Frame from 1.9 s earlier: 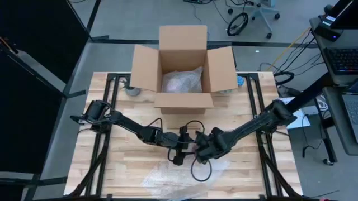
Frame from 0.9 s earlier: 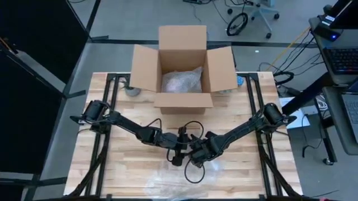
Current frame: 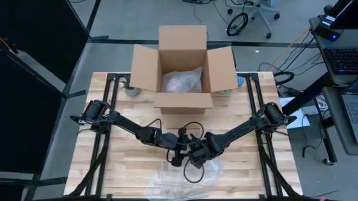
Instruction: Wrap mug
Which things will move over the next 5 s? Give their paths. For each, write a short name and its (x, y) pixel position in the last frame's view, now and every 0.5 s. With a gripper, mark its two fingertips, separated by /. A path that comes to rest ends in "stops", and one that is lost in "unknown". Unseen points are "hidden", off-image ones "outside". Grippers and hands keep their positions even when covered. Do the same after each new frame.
right gripper: (187, 155)/(189, 157) (189, 153)/(190, 157) (190, 152)/(192, 156) (188, 153)/(190, 157) (187, 153)/(189, 157) (187, 154)/(189, 157) (187, 150)/(189, 152) (191, 144)/(193, 150) (191, 146)/(193, 152) (190, 149)/(191, 154) (189, 151)/(191, 156)

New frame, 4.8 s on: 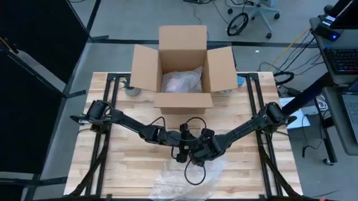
bubble wrap sheet: (189, 175) (189, 175) (189, 175) (190, 175) (190, 175) (191, 174) (192, 173) (192, 173) (193, 171) (193, 166) (193, 162)
left gripper: (198, 142)/(197, 152) (198, 142)/(197, 152) (198, 142)/(197, 152) (199, 142)/(198, 152) (199, 141)/(198, 152) (199, 142)/(198, 152) (198, 142)/(198, 152) (198, 144)/(198, 151) (194, 146)/(193, 152) (184, 150)/(183, 155) (174, 154)/(172, 158)
right gripper: (189, 151)/(191, 156) (189, 152)/(191, 156) (190, 151)/(191, 156) (195, 145)/(196, 152) (196, 146)/(198, 154) (195, 147)/(197, 154) (194, 147)/(197, 153) (194, 147)/(197, 153) (195, 146)/(198, 151) (197, 143)/(199, 148) (198, 140)/(201, 145)

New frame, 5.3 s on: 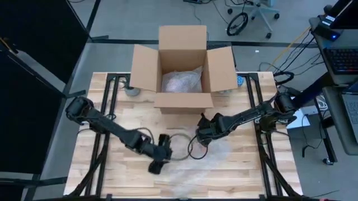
bubble wrap sheet: (194, 159) (194, 159) (194, 159) (194, 159) (196, 158) (203, 153) (209, 149) (211, 149) stops
left gripper: (168, 157)/(166, 160) (164, 162)/(163, 165) (161, 168)/(160, 170) (161, 170)/(159, 172) (173, 158)/(172, 160) (192, 144)/(191, 146) (203, 137)/(203, 139) (206, 138)/(206, 140) stops

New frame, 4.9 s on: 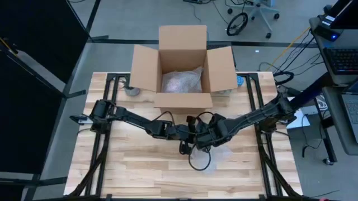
left gripper: (208, 137)/(208, 140) (206, 136)/(205, 143) (197, 137)/(196, 147) (186, 139)/(184, 150) (196, 139)/(193, 149) (201, 138)/(197, 148) (202, 137)/(198, 147) stops
right gripper: (196, 138)/(198, 145) (198, 140)/(200, 146) (198, 141)/(200, 146) (197, 141)/(200, 147) (198, 142)/(200, 147) (199, 142)/(201, 147) (202, 138)/(204, 144) (208, 134)/(210, 142) (202, 135)/(204, 143) (209, 137)/(211, 144) (217, 129)/(217, 137)

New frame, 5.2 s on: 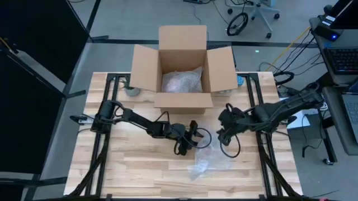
left gripper: (204, 137)/(200, 145) (204, 137)/(200, 145) (205, 137)/(201, 145) (205, 137)/(201, 145) (205, 137)/(201, 145) (205, 136)/(202, 144) (203, 135)/(201, 143) (202, 140)/(200, 149) (205, 149)/(203, 154) (206, 147)/(204, 152) (207, 145)/(205, 150)
right gripper: (219, 126)/(218, 134) (205, 135)/(206, 140) (208, 139)/(211, 145) stops

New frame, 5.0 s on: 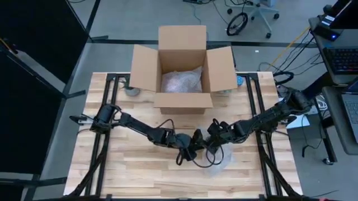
right gripper: (209, 142)/(211, 147) (209, 141)/(211, 146) (207, 138)/(209, 145) (212, 132)/(209, 141) (214, 132)/(214, 139) (214, 144)/(216, 151) (209, 141)/(211, 148) (206, 140)/(208, 147) (207, 139)/(207, 146) (203, 137)/(205, 140) (204, 137)/(205, 141)

